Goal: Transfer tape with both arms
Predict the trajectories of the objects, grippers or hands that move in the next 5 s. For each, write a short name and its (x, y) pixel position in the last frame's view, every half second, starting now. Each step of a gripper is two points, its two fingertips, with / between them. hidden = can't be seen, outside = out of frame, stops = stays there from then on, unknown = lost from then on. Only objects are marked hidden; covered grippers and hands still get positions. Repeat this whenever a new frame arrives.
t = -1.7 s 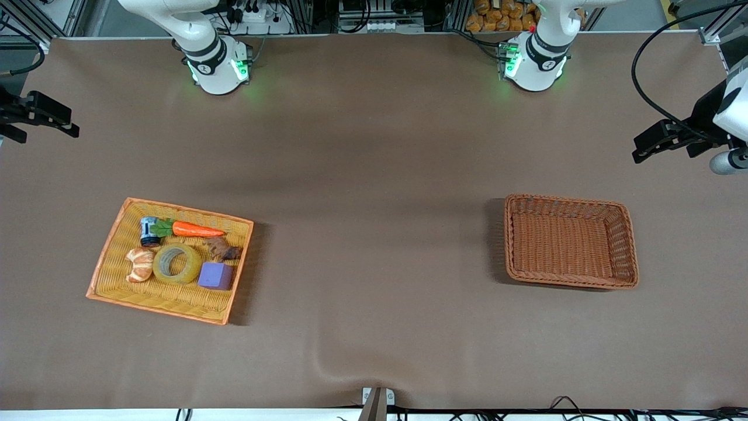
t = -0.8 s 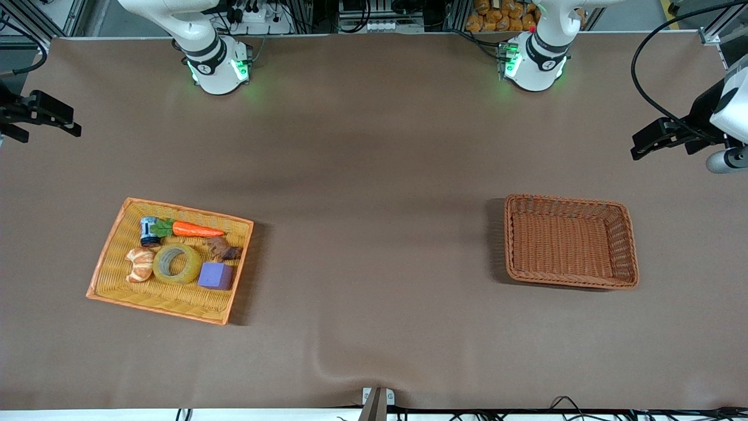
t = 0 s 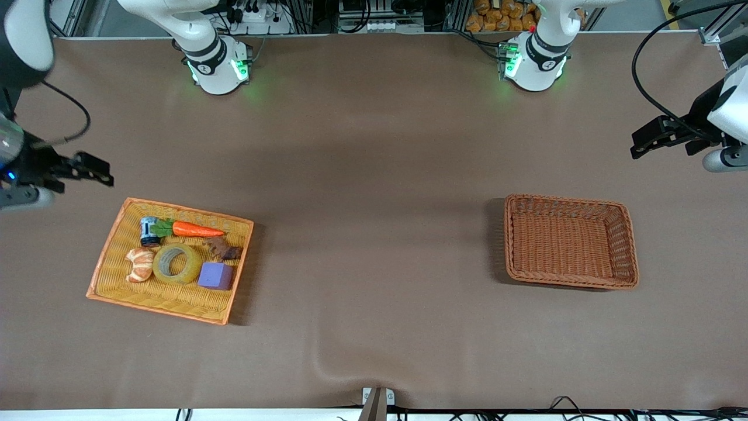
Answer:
yellow tape roll: (178, 264) (178, 264) (178, 264) (178, 264) (186, 263) (240, 256) (298, 249) (363, 237) (376, 228) stops
robot's left gripper: (634, 155)/(685, 151) (634, 155)/(684, 151) (634, 155)/(683, 151) (633, 154)/(683, 151) (632, 155)/(682, 151) (629, 155)/(679, 151) (611, 172)/(658, 170) (585, 191)/(629, 189) (554, 196)/(597, 197) (508, 215)/(548, 218) (426, 224)/(462, 226)
robot's right gripper: (66, 190)/(111, 184) (146, 251)/(182, 238) (168, 276)/(197, 259) (173, 265)/(200, 251) (189, 260)/(196, 256) (186, 254)/(194, 249) (317, 242)/(326, 239) (375, 236)/(383, 234) (385, 226)/(400, 224) (310, 238)/(348, 236) (164, 226)/(205, 221)

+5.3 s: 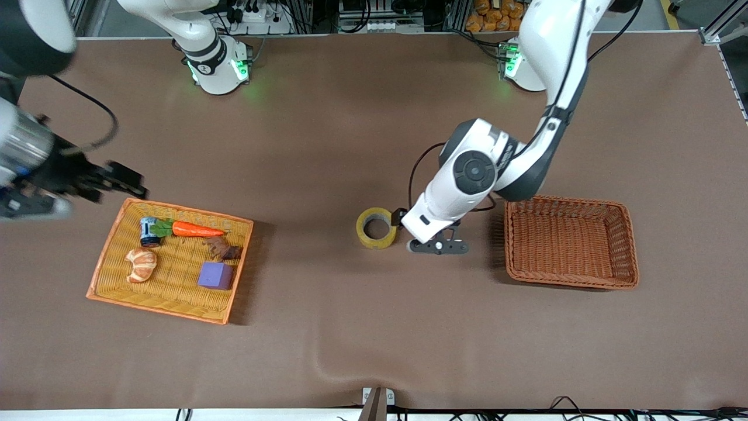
yellow tape roll: (376, 228) (376, 228) (376, 228) (389, 230) (430, 231) (526, 230) (560, 240) stops
robot's left gripper: (400, 226)/(434, 228) (375, 229)/(406, 231) (379, 228)/(401, 230) (387, 230)/(394, 231) (438, 233)/(446, 233) (547, 232)/(556, 233) (574, 243)/(582, 244) (576, 248)/(583, 249) (572, 249)/(590, 252) (600, 241)/(638, 246) (636, 216)/(681, 221)
robot's right gripper: (103, 198)/(145, 196) (6, 151)/(52, 154) (9, 147)/(56, 150) (18, 143)/(64, 146) (18, 143)/(65, 146) (20, 144)/(67, 146) stops

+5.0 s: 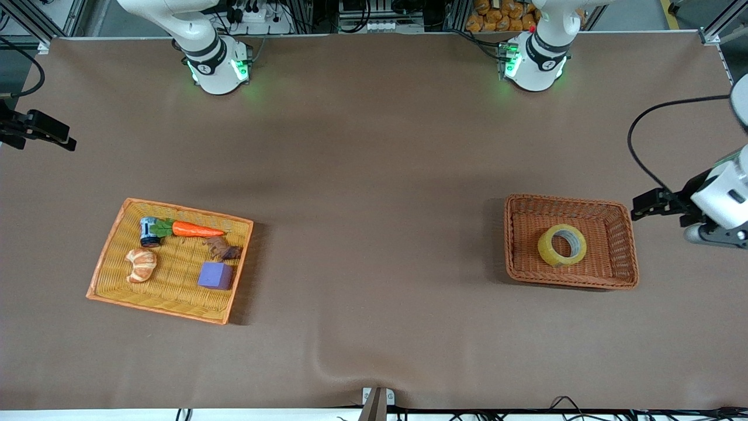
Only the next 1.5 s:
robot's left gripper: (634, 217)/(679, 223) (633, 207)/(679, 209) (659, 161)/(710, 162) (664, 139)/(716, 139)

